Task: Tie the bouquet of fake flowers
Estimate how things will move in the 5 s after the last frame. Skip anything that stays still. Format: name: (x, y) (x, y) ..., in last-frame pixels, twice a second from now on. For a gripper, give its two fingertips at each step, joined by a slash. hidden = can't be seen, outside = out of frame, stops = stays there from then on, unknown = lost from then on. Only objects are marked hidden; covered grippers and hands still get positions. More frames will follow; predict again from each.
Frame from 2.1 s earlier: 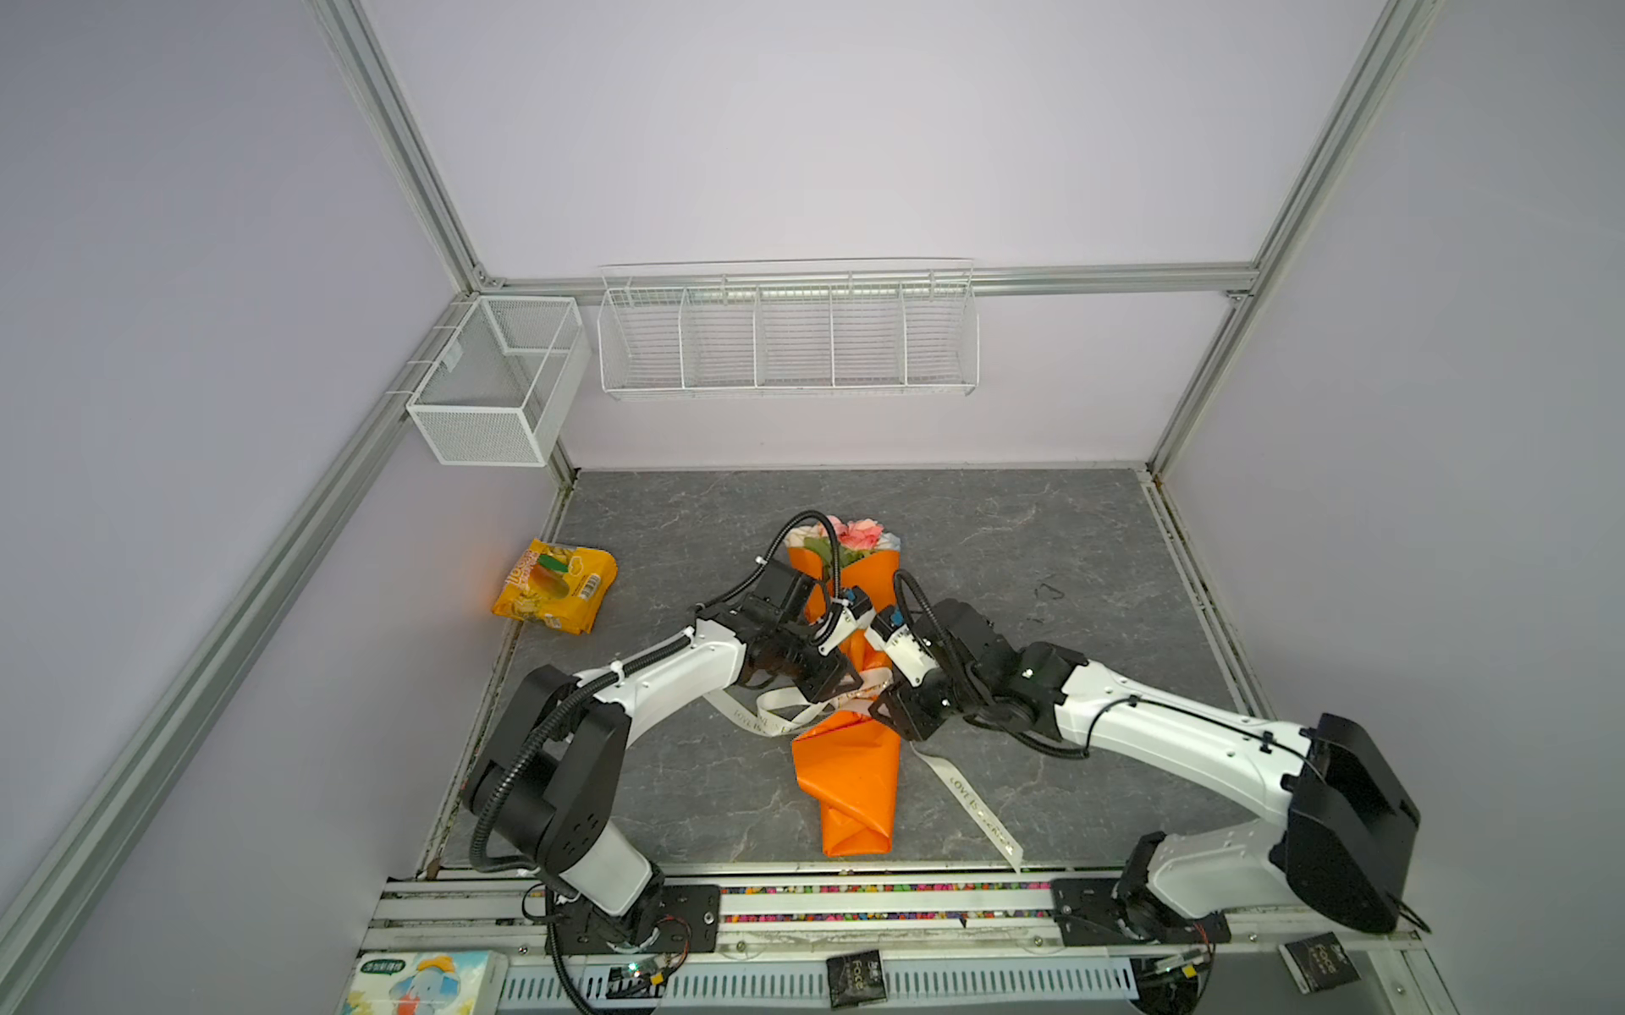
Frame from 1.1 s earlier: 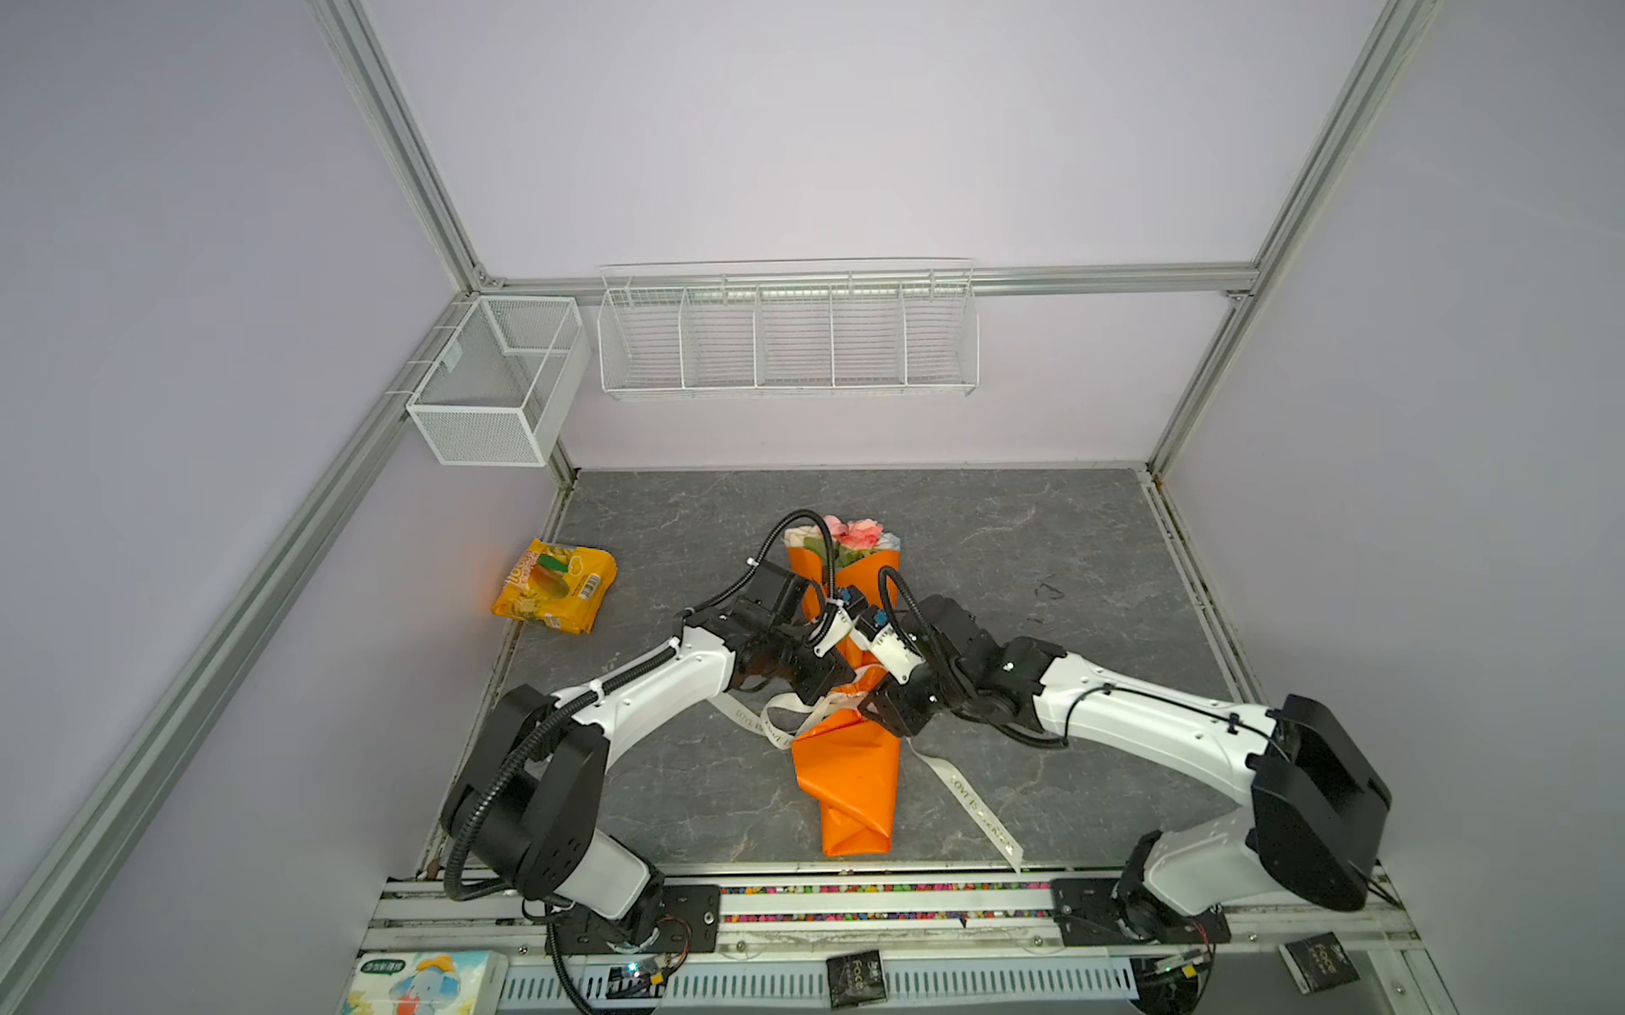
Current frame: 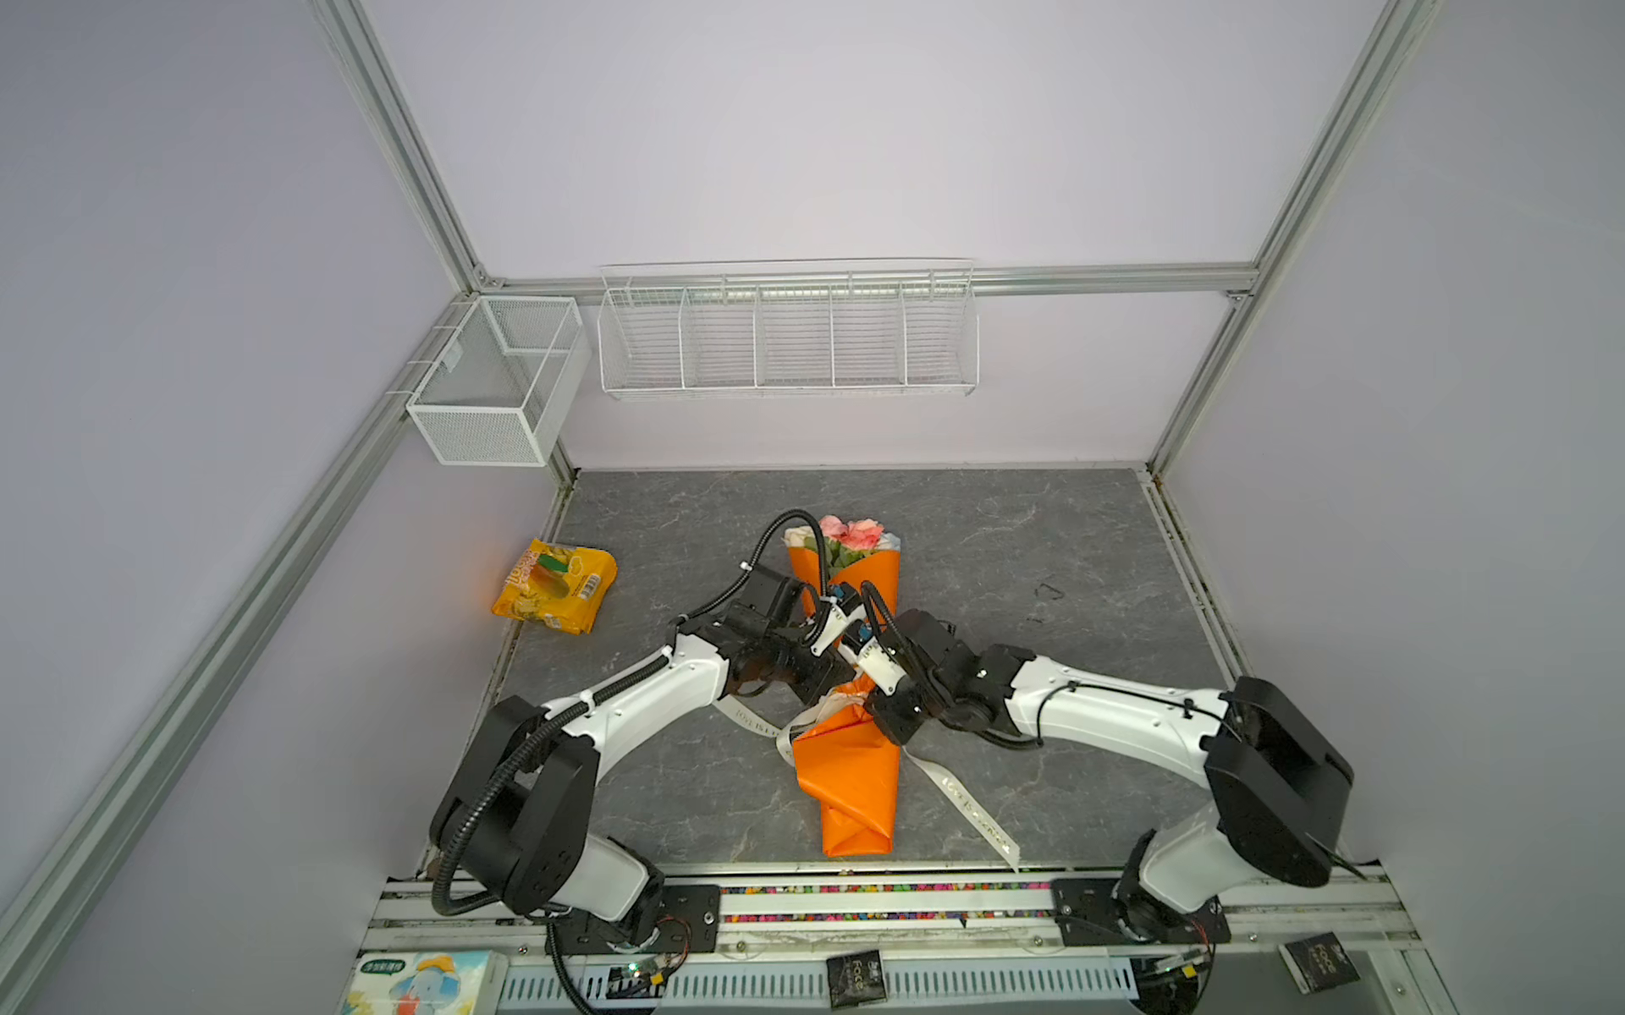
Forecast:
right gripper: (861, 703)/(868, 713) (866, 688)/(873, 701) (858, 680)/(866, 695) (873, 667)/(881, 683) (864, 659)/(871, 672) (858, 683)/(868, 693) stops

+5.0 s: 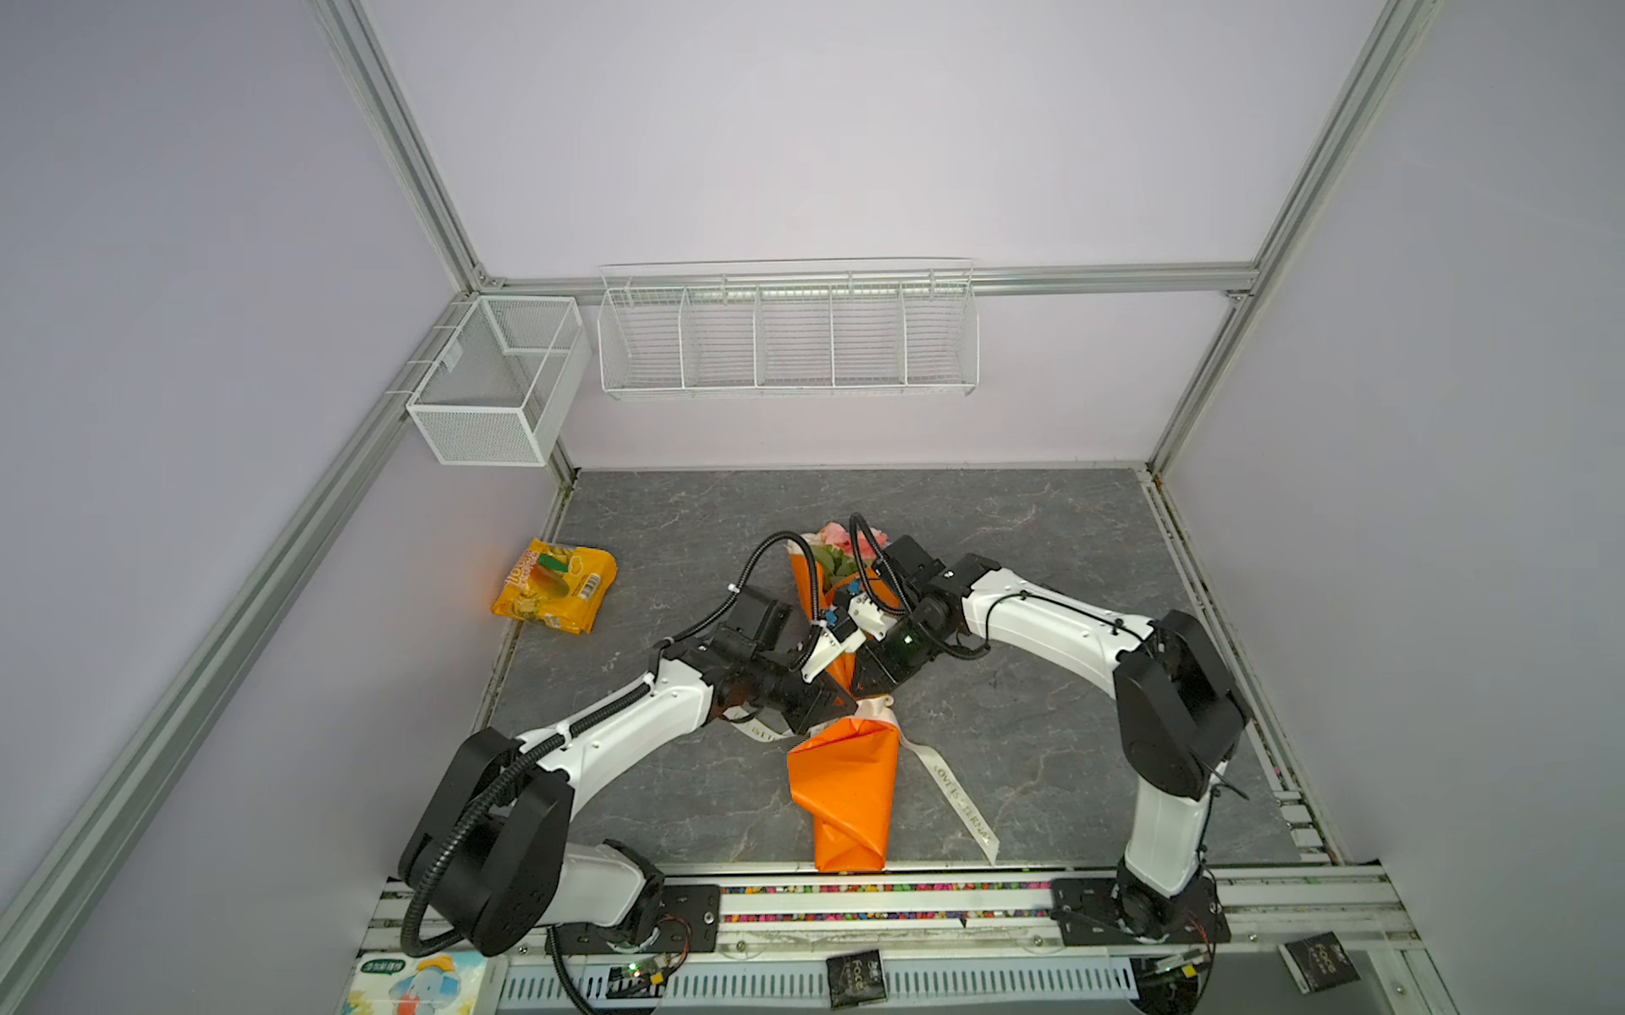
left gripper: (856, 705)/(845, 716) (856, 705)/(845, 716) (856, 705)/(845, 716) (855, 705)/(845, 716) (854, 705)/(844, 716) (853, 705)/(843, 715) (853, 703)/(843, 713) (853, 701)/(843, 711) (855, 692)/(845, 706) (797, 690)/(797, 728) (820, 718)/(815, 738)
right gripper: (853, 685)/(866, 695) (857, 694)/(868, 704) (857, 689)/(867, 699) (855, 681)/(866, 691) (853, 688)/(864, 698) (851, 692)/(863, 702) (853, 686)/(863, 696) (855, 671)/(865, 681) (868, 655)/(878, 665) stops

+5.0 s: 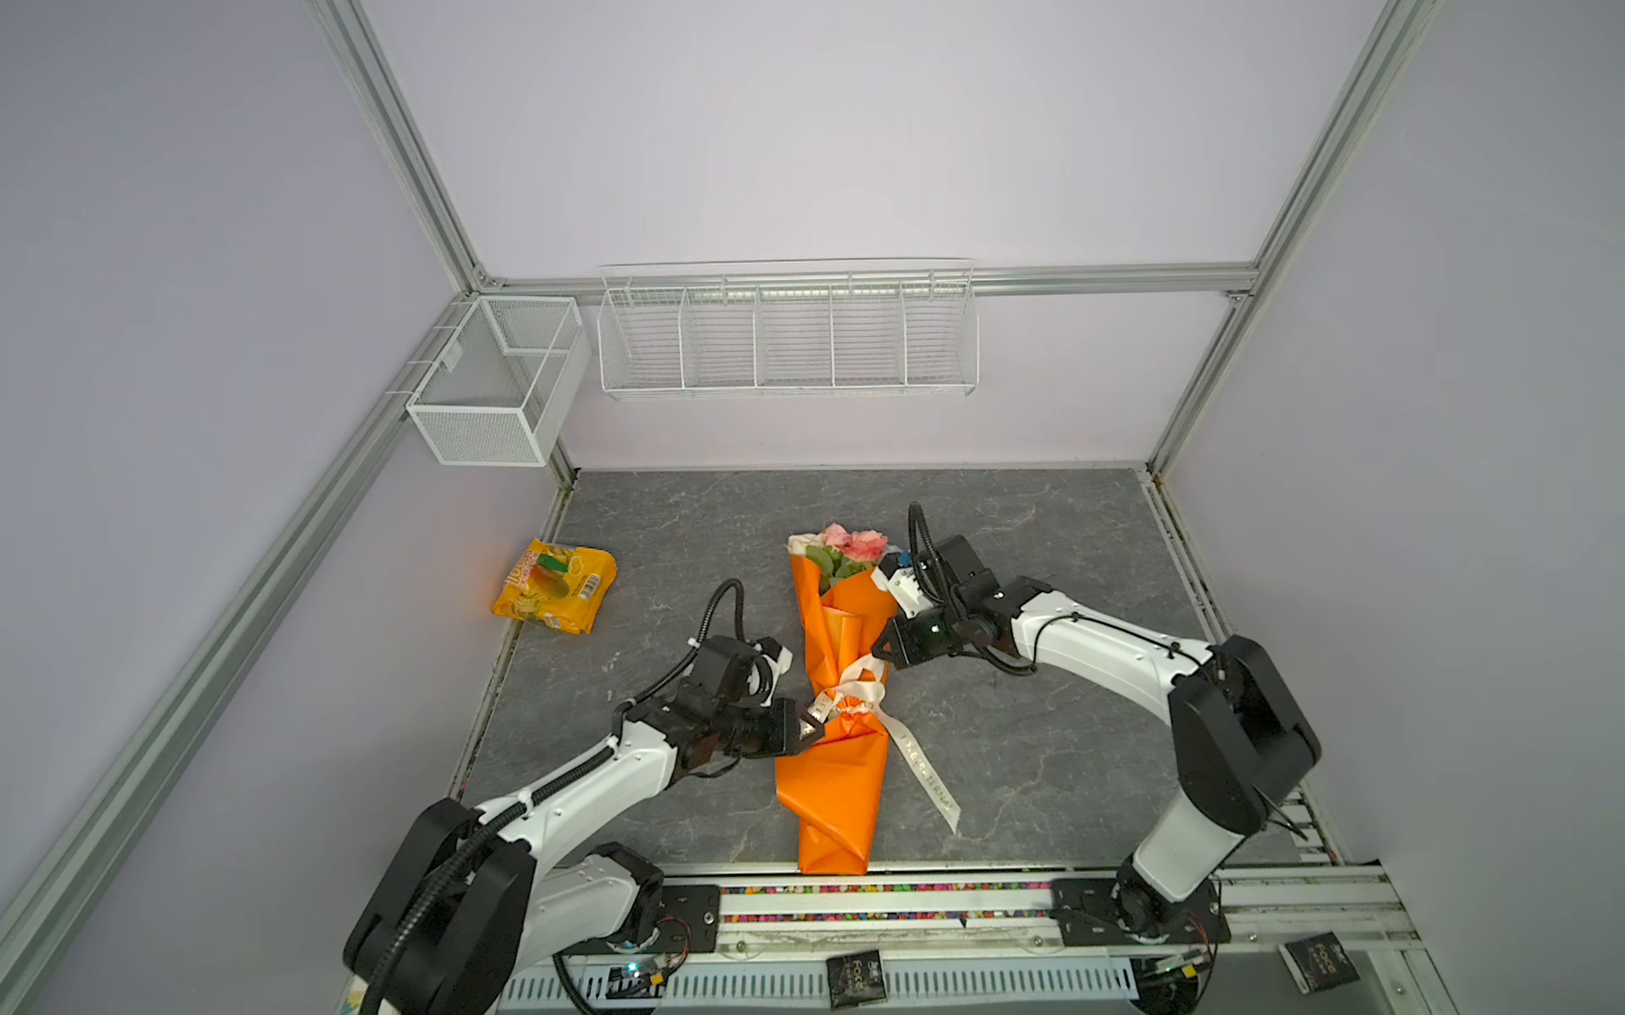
left gripper: (820, 718)/(815, 738) (815, 718)/(810, 733) (794, 715)/(789, 730) (810, 712)/(801, 727) (836, 710)/(826, 722) (829, 714)/(820, 726) (823, 716)/(815, 726) (790, 728)/(782, 738) (773, 725)/(768, 735) stops
right gripper: (876, 652)/(884, 662) (901, 657)/(909, 667) (920, 669)/(928, 680) (918, 669)/(929, 686) (895, 655)/(911, 677) (892, 675)/(907, 693) (881, 683)/(896, 698) (896, 657)/(909, 675) (928, 672)/(938, 695) (951, 693)/(961, 718) (912, 675)/(925, 700)

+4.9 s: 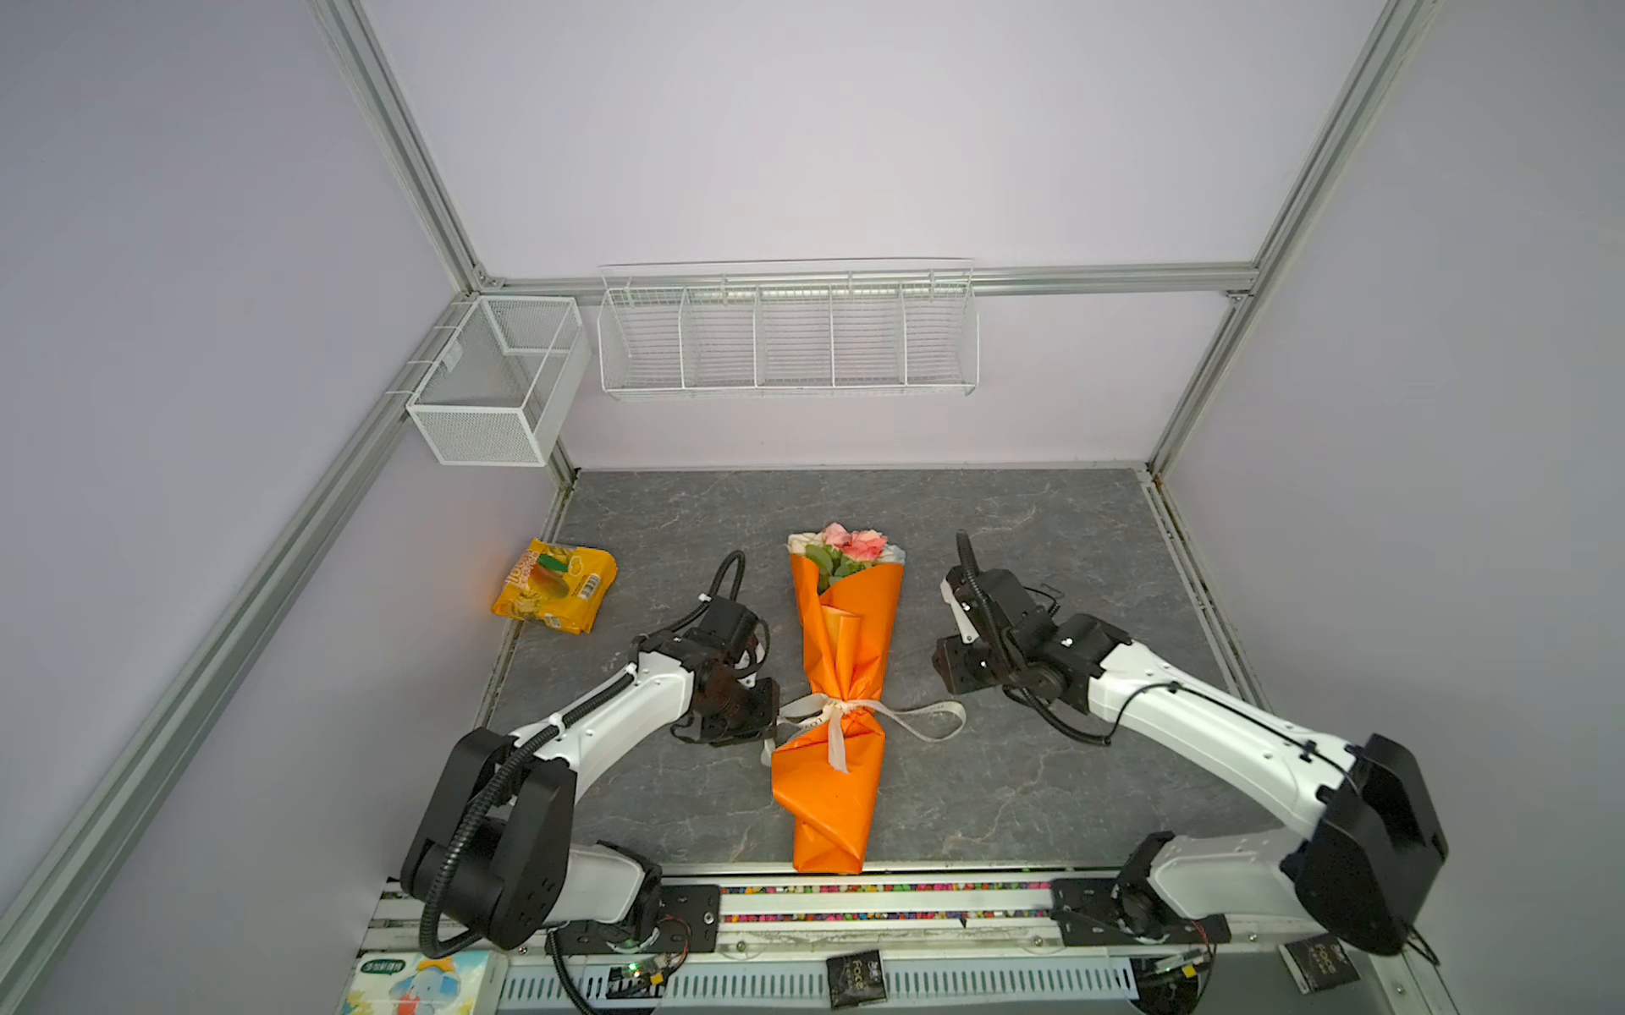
right gripper: (934, 662)/(947, 688) (823, 726)/(835, 749) (815, 736)/(833, 756) (863, 756)/(878, 779) (894, 768)/(911, 790) (893, 704)/(908, 724) (858, 708)/(873, 726) (862, 705)/(877, 722) (872, 699)/(885, 714) (884, 696)/(896, 711) (884, 697)/(898, 712)

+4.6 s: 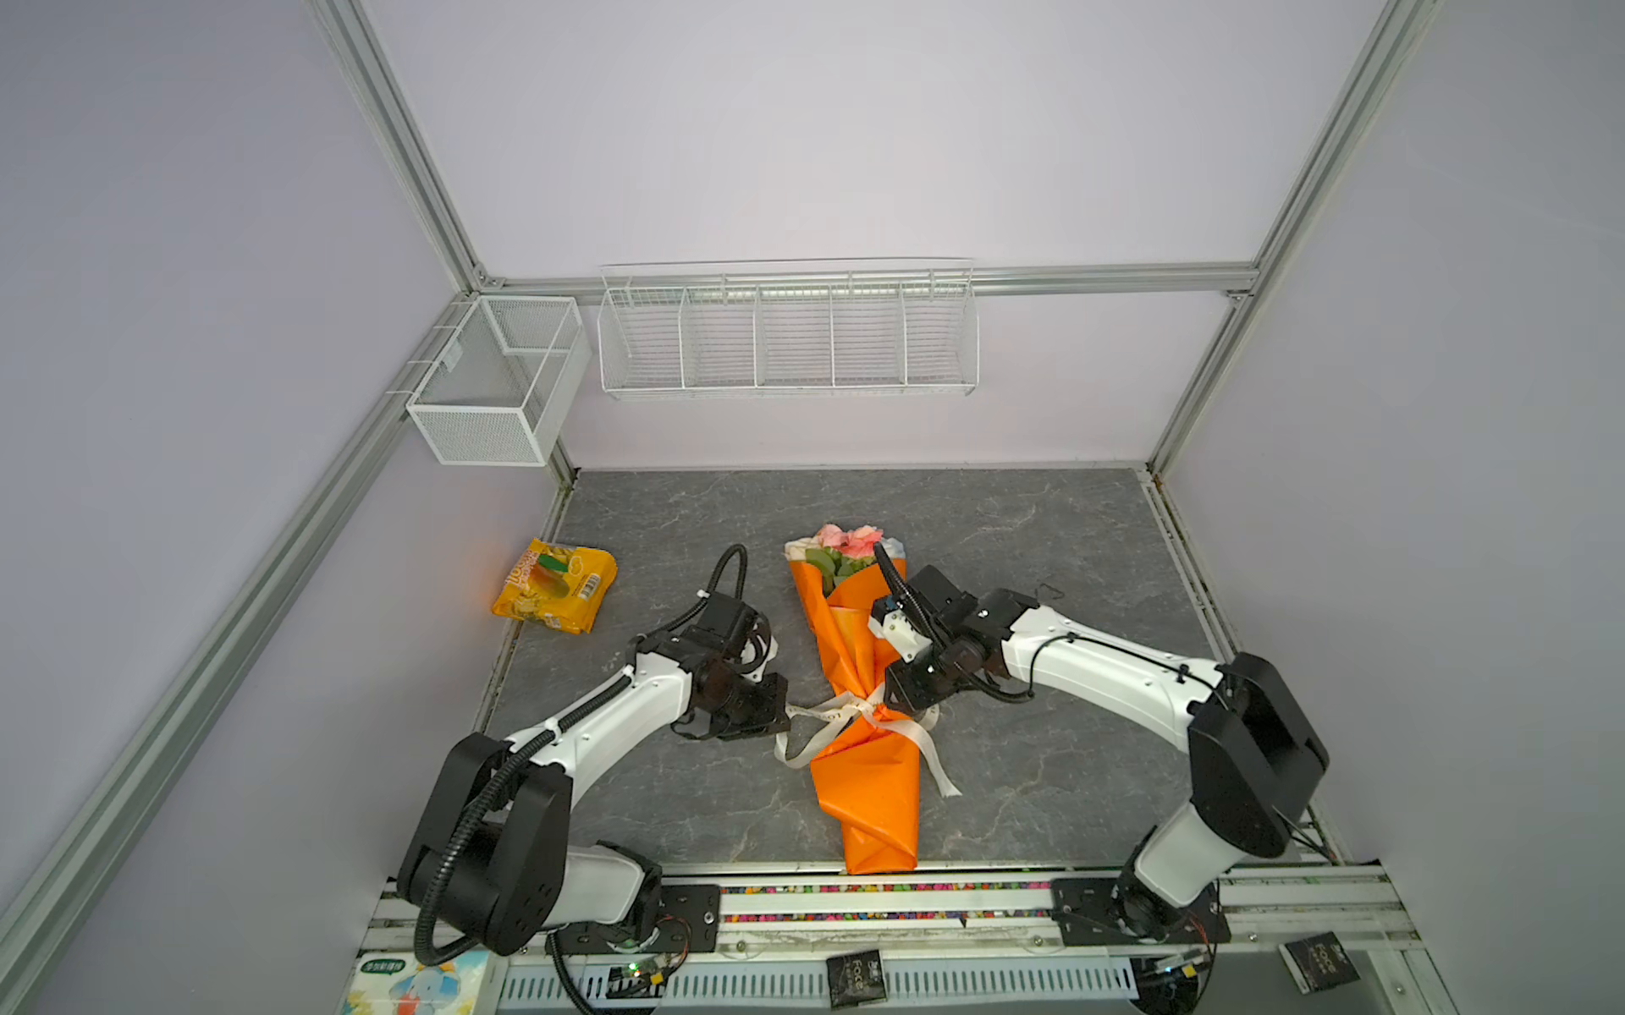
right gripper: (886, 695)/(899, 710) (884, 697)/(898, 713) (882, 700)/(897, 715) (885, 697)/(900, 712) (901, 685)/(914, 703) (900, 695)/(913, 713) (919, 695)/(932, 713) (906, 696)/(920, 713) (894, 697)/(908, 713) (886, 697)/(901, 713) (900, 694)/(914, 710)

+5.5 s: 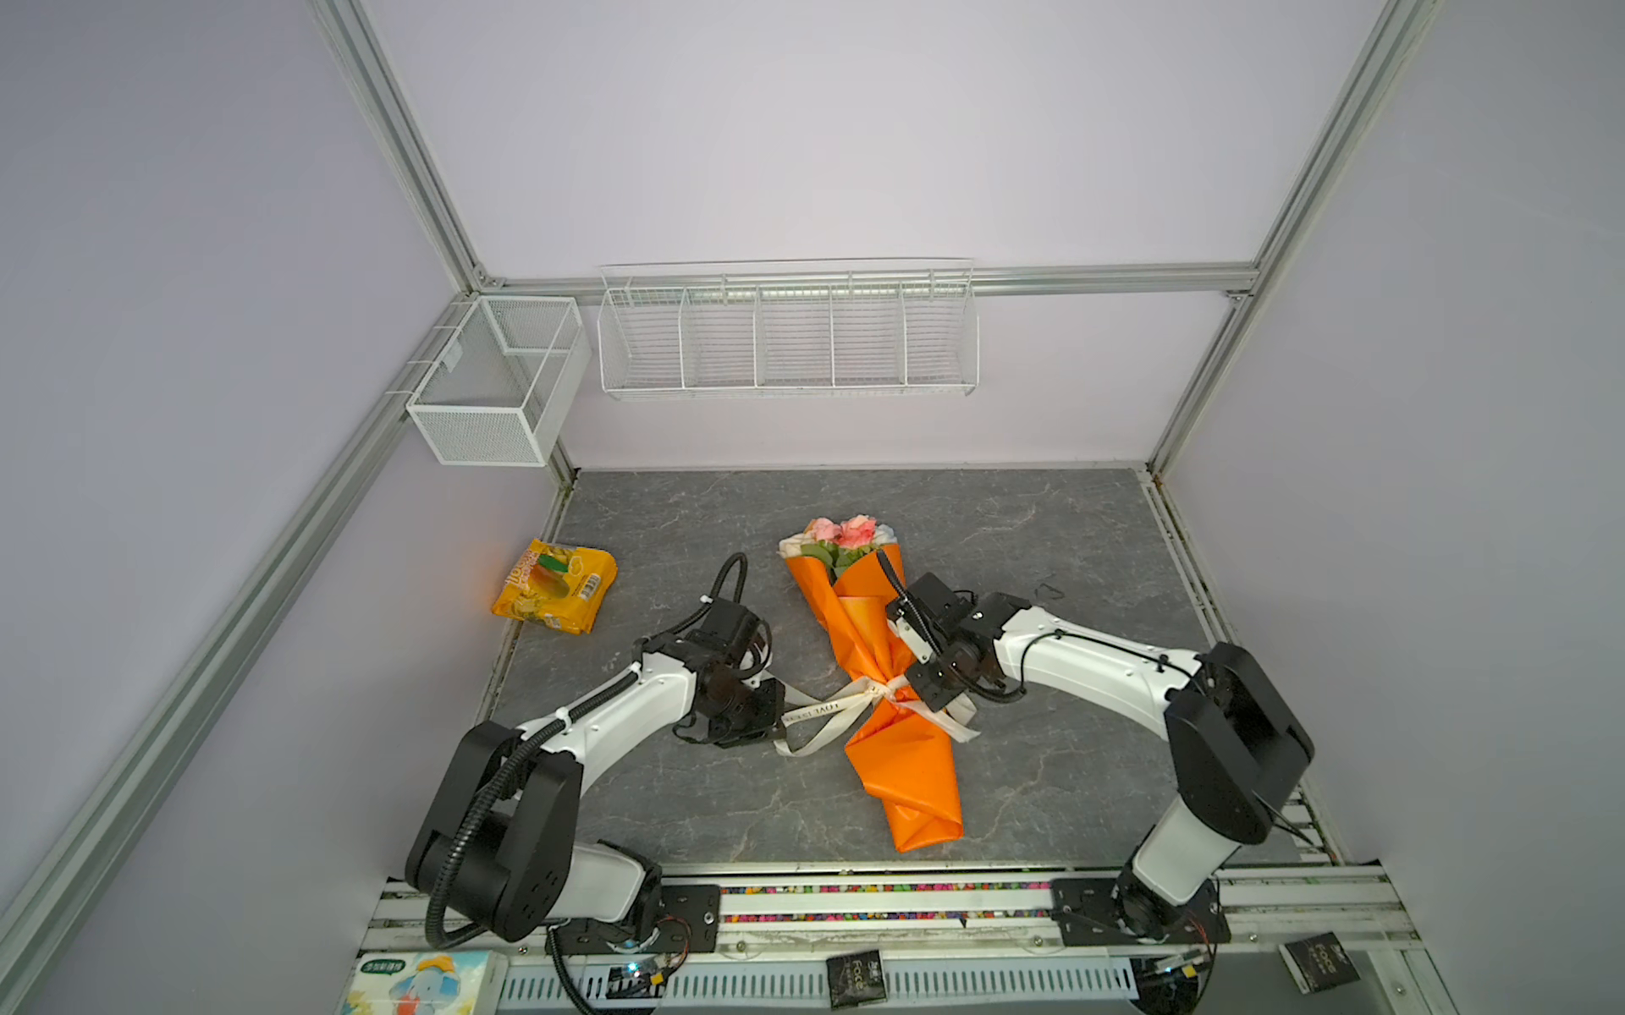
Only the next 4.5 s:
left gripper: (782, 726)/(774, 736) (776, 741)/(768, 751) (773, 736)/(765, 747) (772, 730)/(764, 740) (770, 726)/(763, 736) (768, 722)/(761, 732) (776, 701)/(768, 714) (804, 673)/(794, 691) (847, 675)/(837, 695) (882, 670)/(872, 688)
right gripper: (914, 690)/(927, 708) (925, 684)/(935, 702) (934, 677)/(944, 693) (940, 675)/(949, 690) (945, 675)/(952, 690) (947, 675)/(955, 690) (951, 665)/(960, 680) (954, 659)/(965, 674) (944, 687)/(956, 702) (923, 718)/(936, 731)

